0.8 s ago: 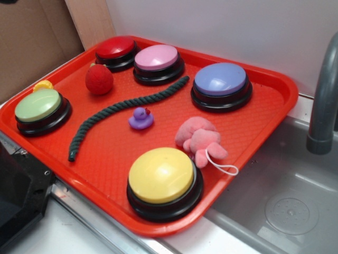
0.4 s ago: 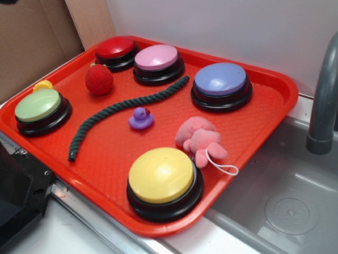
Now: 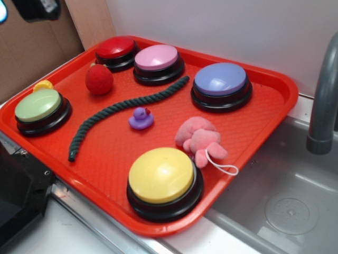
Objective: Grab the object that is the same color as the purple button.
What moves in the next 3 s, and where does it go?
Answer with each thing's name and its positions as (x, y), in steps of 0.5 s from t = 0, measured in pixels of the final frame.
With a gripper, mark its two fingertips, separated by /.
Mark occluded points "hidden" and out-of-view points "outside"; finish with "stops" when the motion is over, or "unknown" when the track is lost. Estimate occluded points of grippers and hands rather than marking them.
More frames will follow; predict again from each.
purple rubber duck: (141, 119) (141, 119) (141, 119) (142, 119) (140, 112) (125, 85) (102, 41)
robot's right gripper: (4, 21)/(44, 18) (61, 63)/(108, 48) (106, 102)/(150, 88) (127, 124)/(168, 114) (135, 121)/(165, 112) (121, 101)/(150, 93) (99, 48)/(127, 49)

